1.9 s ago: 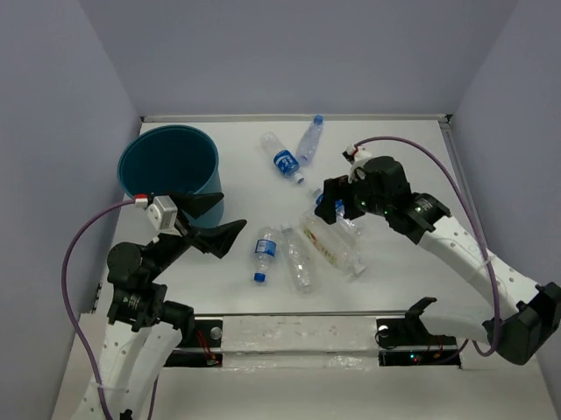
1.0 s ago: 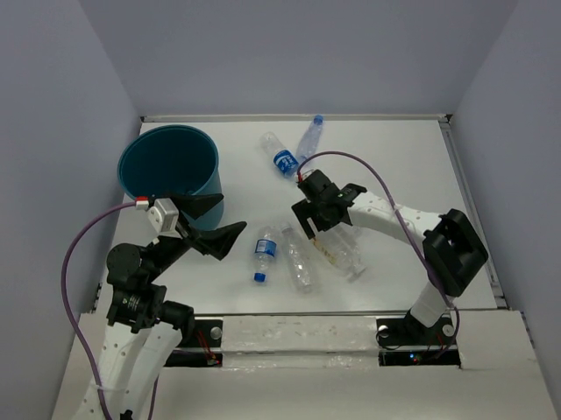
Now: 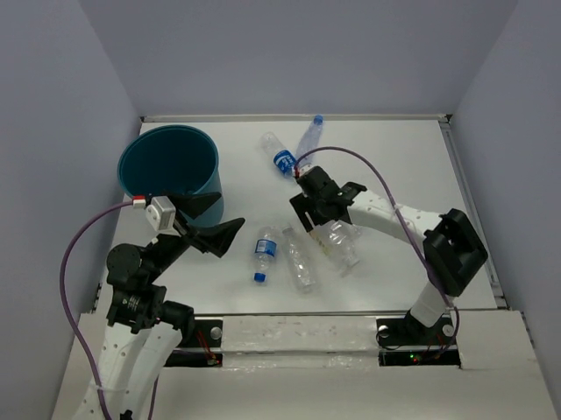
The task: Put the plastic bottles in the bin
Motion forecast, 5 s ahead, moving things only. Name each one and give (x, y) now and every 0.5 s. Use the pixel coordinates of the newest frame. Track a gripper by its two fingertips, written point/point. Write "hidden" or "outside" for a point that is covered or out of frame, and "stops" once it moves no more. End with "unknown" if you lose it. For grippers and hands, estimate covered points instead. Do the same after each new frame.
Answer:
large clear bottle with yellow-green label: (331, 238) (294, 113) (219, 96) (170, 147) (185, 172) (182, 180) (183, 183) (186, 182) stops
small bottle with blue label and blue cap: (265, 254) (265, 254) (265, 254) (265, 254) (265, 254) (265, 251) (267, 246) (233, 211) (173, 142) (175, 178) (171, 188)
clear unlabeled bottle with white cap: (297, 258) (297, 258) (297, 258) (297, 258) (297, 258) (301, 259) (308, 260) (312, 257) (315, 247) (300, 210) (237, 129)
left gripper: (245, 220)/(221, 193) (229, 209)/(202, 198) (232, 221)/(194, 208) (239, 227)/(206, 206) (265, 245)/(245, 241) (274, 247)/(256, 244) (278, 243)/(259, 239) (245, 206)/(224, 201) (184, 129)/(156, 125) (173, 113)/(118, 134) (142, 157)/(100, 171)
right gripper: (309, 231)/(330, 220) (280, 103)/(304, 95) (212, 81)/(228, 87) (197, 95)/(217, 103) (277, 150)/(295, 168) (310, 221)/(331, 224) (308, 253)/(329, 248) (307, 257)/(327, 251) (304, 250)/(324, 242) (286, 213)/(307, 202) (220, 134)/(240, 122)

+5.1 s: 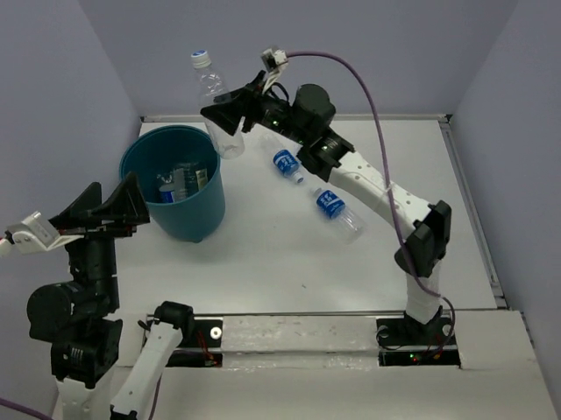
clear unlabeled bottle with white cap: (218, 106) (154, 180) stops
blue-label bottle with white cap: (338, 213) (338, 213) (338, 213) (338, 213) (338, 200) (258, 136) (173, 138) (177, 173) stops
left gripper: (133, 172)/(96, 183) (160, 186)/(124, 195) (172, 189)/(136, 196) (188, 197)/(155, 200) (188, 199)/(155, 201) (179, 194)/(146, 196) (130, 197)/(96, 195) (158, 176)/(124, 174) (249, 118)/(212, 123) (302, 109)/(265, 116) (293, 152)/(270, 148)
right gripper: (201, 111)/(220, 99) (151, 170)/(167, 179) (289, 132)/(304, 153) (333, 199)/(347, 189) (326, 198)/(342, 188) (240, 146)/(264, 128) (155, 140)/(179, 123) (187, 141)/(207, 143) (294, 145)/(310, 162) (358, 179)/(374, 184) (361, 188)/(376, 193)

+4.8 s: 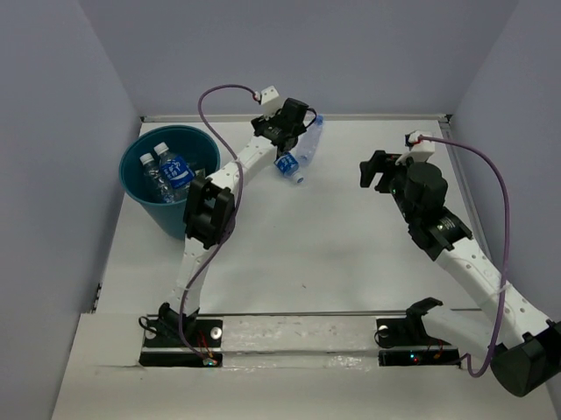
blue-label bottle with white cap: (282, 157) (282, 158) (276, 164) (291, 145) (173, 127) (159, 149) (157, 159) (153, 173) (155, 184) stops
bluish unlabeled bottle with blue cap: (309, 141) (309, 141) (309, 141) (309, 141) (309, 141) (312, 142) (262, 105) (208, 94) (170, 141) (165, 170) (168, 174)
left gripper: (294, 145)/(268, 140) (293, 162)/(273, 160) (288, 168)/(270, 171) (298, 136)/(280, 138) (192, 123)/(161, 133) (171, 140)/(140, 154) (168, 144)/(122, 168) (156, 150)/(103, 179) (140, 157)/(98, 178) (123, 149)/(88, 166) (130, 151)/(92, 159)
right gripper: (362, 186)/(378, 191) (359, 192)/(374, 195) (347, 178)/(366, 182) (325, 135)/(342, 140) (292, 136)/(313, 140) (303, 156)/(321, 157) (255, 136)/(273, 134) (207, 131)/(225, 126) (175, 165)/(189, 153) (177, 156)/(199, 134) (215, 152)/(243, 124)

